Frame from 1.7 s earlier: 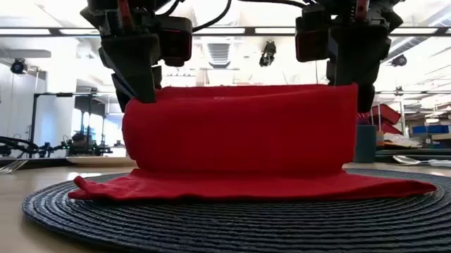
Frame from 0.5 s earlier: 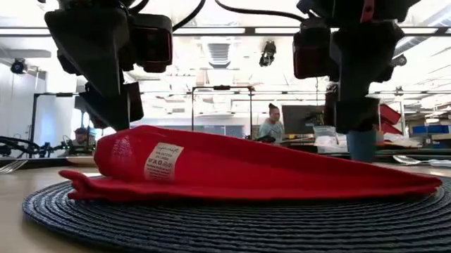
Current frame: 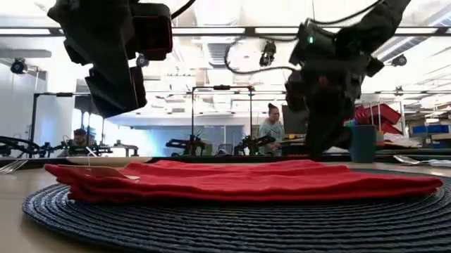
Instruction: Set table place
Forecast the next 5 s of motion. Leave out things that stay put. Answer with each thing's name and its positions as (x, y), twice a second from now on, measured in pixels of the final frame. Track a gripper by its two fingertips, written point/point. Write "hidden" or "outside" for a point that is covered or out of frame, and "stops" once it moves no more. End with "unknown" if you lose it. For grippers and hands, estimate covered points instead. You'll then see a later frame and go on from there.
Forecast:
left gripper: (131, 108)/(107, 117) (131, 118)/(107, 119) (148, 135)/(125, 126) (160, 152)/(143, 142) (162, 165)/(152, 162) (169, 158)/(151, 149) (172, 155)/(151, 144) (172, 157)/(152, 146) (167, 163)/(155, 156) (169, 161)/(159, 157) (171, 148)/(163, 148)
right gripper: (312, 156)/(330, 146) (315, 161)/(331, 152) (313, 159)/(328, 152) (311, 156)/(326, 150) (311, 156)/(326, 150) (313, 159)/(327, 155) (311, 161)/(326, 158) (308, 163)/(324, 159) (309, 162)/(323, 159) (308, 160)/(318, 158) (309, 152)/(315, 152)

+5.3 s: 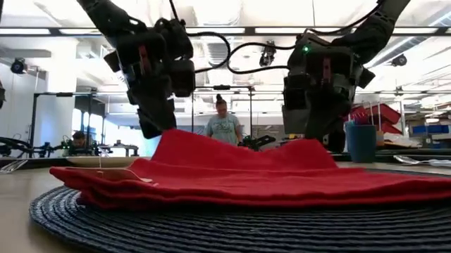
red cloth napkin: (251, 177) (249, 169) (253, 167) (251, 160) (250, 156) (230, 130) (233, 115) (267, 118) (287, 149) (285, 183) (285, 183)
left gripper: (172, 131)/(166, 133) (162, 119)/(158, 120) (170, 111)/(164, 112) (167, 98)/(162, 100) (166, 95)/(161, 97) (173, 46)/(167, 49) (133, 25)/(128, 28) (100, 32)/(87, 36) (100, 45)/(82, 51) (122, 48)/(101, 54) (161, 66)/(135, 64)
right gripper: (310, 142)/(316, 143) (316, 126)/(321, 126) (305, 111)/(311, 112) (306, 103)/(311, 104) (301, 93)/(307, 95) (294, 62)/(300, 63) (317, 37)/(322, 39) (380, 11)/(379, 14) (419, 27)/(411, 30) (423, 63)/(413, 66) (429, 68)/(418, 70)

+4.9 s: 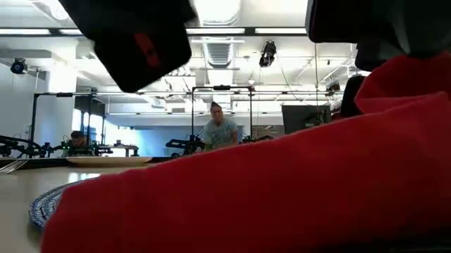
red cloth napkin: (285, 183) (285, 183) (285, 183) (285, 145) (284, 121) (279, 154) (280, 167) (271, 172) (268, 174) stops
dark round woven placemat: (256, 214) (256, 214) (256, 214) (249, 218) (243, 221) (243, 221) (242, 222) (237, 222) stops
left gripper: (144, 46)/(116, 44) (225, 146)/(208, 145) (173, 216)/(159, 200) (174, 125)/(161, 116) (177, 65)/(165, 60) (187, 124)/(180, 118) (199, 143)/(195, 138) (180, 152)/(177, 146) (196, 115)/(187, 109) (220, 96)/(187, 92) (243, 88)/(201, 96)
right gripper: (424, 63)/(414, 66) (446, 86)/(433, 87) (441, 85)/(429, 86) (434, 60)/(422, 60) (420, 53)/(408, 52) (377, 112)/(369, 111) (379, 146)/(373, 143) (368, 146)/(367, 144) (351, 130)/(365, 126) (377, 147)/(397, 143) (404, 131)/(435, 139)

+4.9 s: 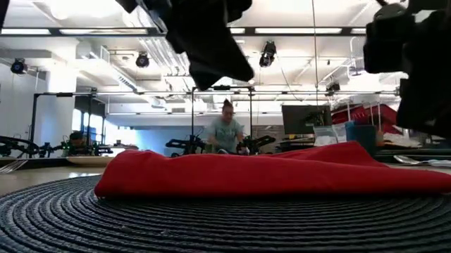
red cloth napkin: (268, 174) (261, 171) (254, 169) (252, 169) (250, 170) (248, 171) (247, 171) (254, 172) (284, 174) stops
dark round woven placemat: (236, 223) (235, 221) (234, 220) (233, 219) (233, 218) (237, 211) (241, 206) (246, 207) (267, 209) stops
left gripper: (249, 79)/(202, 89) (221, 123)/(194, 125) (192, 167)/(185, 162) (162, 165)/(160, 159) (131, 163)/(134, 156) (138, 138)/(134, 133) (147, 121)/(139, 118) (163, 143)/(160, 139) (156, 183)/(160, 180) (158, 184)/(163, 181) (159, 184)/(164, 181)
right gripper: (400, 124)/(433, 134) (418, 157)/(440, 159) (436, 189)/(447, 184) (432, 184)/(442, 180) (427, 179)/(437, 176) (387, 162)/(398, 158) (350, 137)/(366, 138) (327, 103)/(359, 118) (326, 153)/(348, 157) (334, 171)/(342, 167) (340, 159)/(347, 156)

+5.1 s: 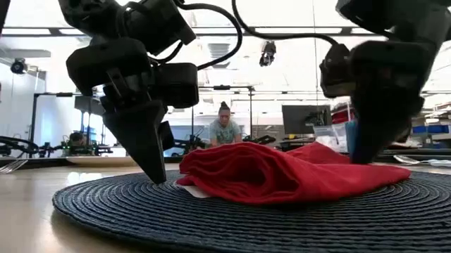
red cloth napkin: (285, 174) (283, 174) (282, 173) (282, 173) (282, 173) (290, 173) (301, 173) (301, 173) (276, 174) (273, 175) (280, 176)
dark round woven placemat: (269, 209) (273, 207) (274, 204) (274, 204) (274, 204) (282, 204) (290, 204) (290, 204) (265, 210) stops
left gripper: (159, 184)/(164, 181) (161, 183)/(166, 180) (173, 177)/(178, 174) (190, 165)/(193, 163) (166, 167)/(171, 163) (156, 185)/(162, 182) (178, 175)/(183, 171) (185, 169)/(191, 166) (185, 169)/(191, 166) (180, 181)/(185, 177) (185, 184)/(191, 179)
right gripper: (356, 164)/(364, 162) (321, 164)/(328, 162) (344, 106)/(359, 109) (373, 126)/(398, 134) (376, 148)/(405, 151) (382, 141)/(393, 153) (379, 144)/(393, 153) (382, 148)/(397, 157) (371, 158)/(385, 174) (372, 159)/(385, 173) (356, 159)/(366, 160)

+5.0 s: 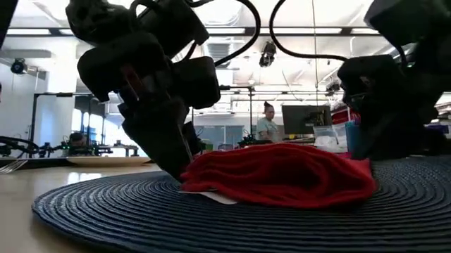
red cloth napkin: (280, 176) (283, 174) (290, 167) (290, 173) (290, 175) (290, 175) (290, 175) (290, 175) (291, 175) (293, 164) (288, 139)
dark round woven placemat: (262, 209) (268, 204) (276, 197) (261, 206) (253, 212) stops
right gripper: (356, 159)/(366, 160) (340, 150)/(350, 151) (336, 138)/(345, 139) (336, 132)/(344, 140) (337, 141)/(347, 150) (332, 153)/(349, 162) (331, 157)/(347, 166) (332, 159)/(343, 164) (326, 154)/(335, 157) (307, 119)/(315, 120) (295, 79)/(302, 80)

